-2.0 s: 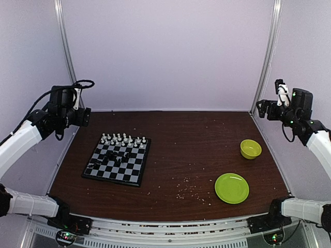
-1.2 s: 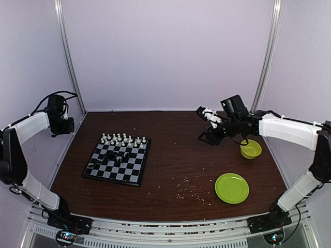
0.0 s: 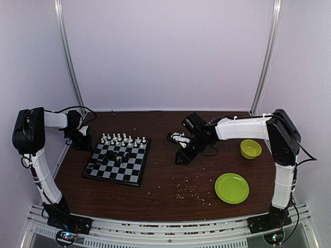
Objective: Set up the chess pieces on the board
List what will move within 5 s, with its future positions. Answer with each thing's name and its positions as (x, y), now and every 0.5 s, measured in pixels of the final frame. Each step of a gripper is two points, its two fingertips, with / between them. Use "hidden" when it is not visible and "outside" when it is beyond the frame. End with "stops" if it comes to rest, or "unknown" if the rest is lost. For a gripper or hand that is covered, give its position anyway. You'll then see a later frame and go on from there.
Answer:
chessboard: (118, 160) (118, 160) (124, 161) (124, 161) (125, 161) (132, 163) (139, 164) (147, 165) (156, 165) (161, 165) (163, 165)
tall black chess piece: (91, 166) (91, 166) (96, 166) (96, 166) (97, 167) (104, 168) (112, 170) (120, 172) (129, 174) (135, 176) (137, 176)
black chess pawn: (116, 154) (116, 154) (123, 155) (123, 155) (125, 155) (134, 156) (143, 157) (152, 157) (160, 157) (165, 157) (167, 157)
left gripper: (89, 150)/(92, 149) (92, 150)/(95, 148) (101, 149)/(103, 147) (100, 149)/(103, 148) (94, 153)/(97, 152) (102, 155)/(104, 154) (109, 158)/(112, 156) (117, 161)/(119, 159) (124, 164)/(126, 163) (128, 169)/(130, 167) (129, 168)/(132, 166)
right gripper: (177, 164)/(175, 162) (186, 151)/(184, 149) (187, 150)/(185, 149) (187, 153)/(184, 151) (184, 156)/(182, 154) (184, 158)/(182, 156) (184, 160)/(182, 158) (185, 163)/(183, 161) (187, 165)/(184, 163) (193, 163)/(191, 161) (198, 153)/(196, 152)

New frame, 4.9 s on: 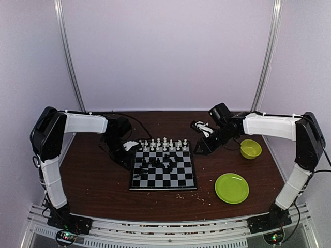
tall black chess piece: (137, 176) (137, 176) (137, 176) (137, 176) (137, 176) (137, 175) (137, 175) (142, 170) (155, 153) (163, 161) hidden
left gripper: (129, 170)/(132, 168) (130, 152)/(134, 149) (138, 174)/(143, 170) (138, 176)/(143, 172) (137, 179)/(142, 174) (137, 179)/(140, 175) (136, 178)/(139, 175) (141, 172)/(144, 169) (154, 154)/(156, 152) (160, 162)/(163, 159) (161, 164)/(164, 161)
right gripper: (196, 154)/(193, 152) (213, 148)/(211, 145) (221, 153)/(218, 150) (220, 154)/(218, 152) (220, 154)/(217, 152) (219, 155)/(217, 153) (219, 156)/(216, 154) (214, 155)/(212, 153) (198, 153)/(195, 152) (180, 160)/(178, 157) (174, 163)/(172, 160)

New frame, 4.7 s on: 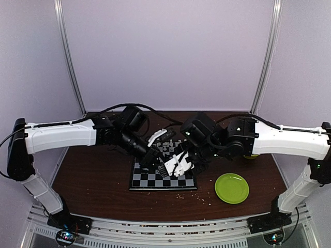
tall black chess piece: (167, 164) hidden hidden hidden (195, 151) (197, 153) (200, 152) (201, 150) hidden hidden (167, 181)
left gripper: (163, 165)/(166, 162) (159, 163)/(161, 159) (154, 161)/(157, 156) (163, 162)/(165, 152) (189, 162)/(188, 148) (197, 157)/(199, 148) (199, 153)/(201, 149) (198, 153)/(200, 150) (180, 167)/(183, 165) (167, 179)/(170, 177) (166, 182)/(169, 180)
right gripper: (172, 163)/(170, 160) (176, 162)/(174, 159) (180, 162)/(178, 159) (187, 160)/(185, 157) (196, 158)/(195, 155) (198, 158)/(197, 154) (199, 158)/(198, 154) (202, 158)/(201, 153) (214, 150)/(216, 143) (223, 144)/(226, 136) (223, 144)/(226, 136)

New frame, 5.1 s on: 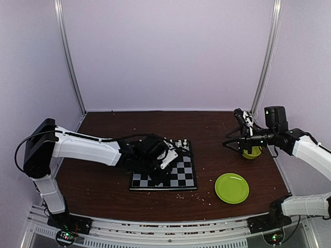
left gripper: (166, 182)/(169, 180) (166, 183)/(170, 181) (164, 184)/(171, 180) (160, 163)/(165, 159) (154, 145)/(159, 142) (154, 150)/(159, 147) (163, 155)/(168, 152) (164, 157)/(169, 154) stops
right gripper: (222, 144)/(226, 136) (222, 146)/(224, 138) (222, 146)/(224, 138) (221, 148)/(224, 140) (221, 151)/(224, 143) (220, 150)/(223, 142) (219, 147)/(222, 141) (219, 148)/(222, 142) stops

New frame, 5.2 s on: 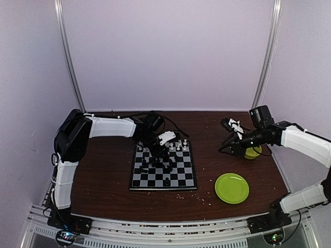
black chess pawn: (167, 157) (158, 146) (173, 144) (175, 141) (175, 140) (176, 140) (178, 138) (179, 149) (181, 163) (184, 173) (188, 175)
left gripper: (165, 158)/(168, 156) (157, 147)/(159, 145) (171, 145)/(173, 143) (173, 142)/(174, 140) (174, 142)/(175, 139) (175, 142)/(176, 139) (175, 144)/(175, 139) (166, 149)/(167, 143) (154, 156)/(157, 149) (147, 161)/(150, 153) (148, 161)/(151, 153)
right gripper: (218, 151)/(221, 144) (216, 139)/(219, 133) (184, 133)/(184, 131) (180, 138)/(176, 138) (179, 138)/(176, 137) (179, 138)/(177, 137) (179, 138)/(178, 137) (180, 149)/(179, 148) (182, 164)/(180, 163) (185, 175)/(182, 173) (189, 176)/(186, 174)

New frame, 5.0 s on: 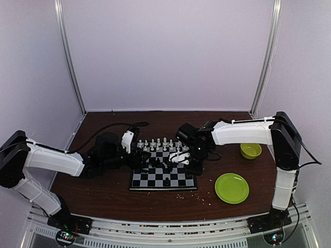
left gripper: (148, 161)/(151, 153) (148, 161)/(152, 153) (150, 159)/(154, 152) (164, 160)/(169, 155) (170, 157)/(174, 153) (173, 158)/(177, 154) (173, 158)/(178, 155) (174, 158)/(179, 155) (174, 159)/(179, 156) (174, 155)/(178, 152) (173, 147)/(177, 143)
right gripper: (189, 176)/(186, 174) (190, 176)/(186, 174) (191, 175)/(185, 173) (213, 155)/(209, 153) (215, 150)/(212, 148) (216, 150)/(213, 148) (215, 151)/(212, 149) (215, 152)/(212, 150) stops

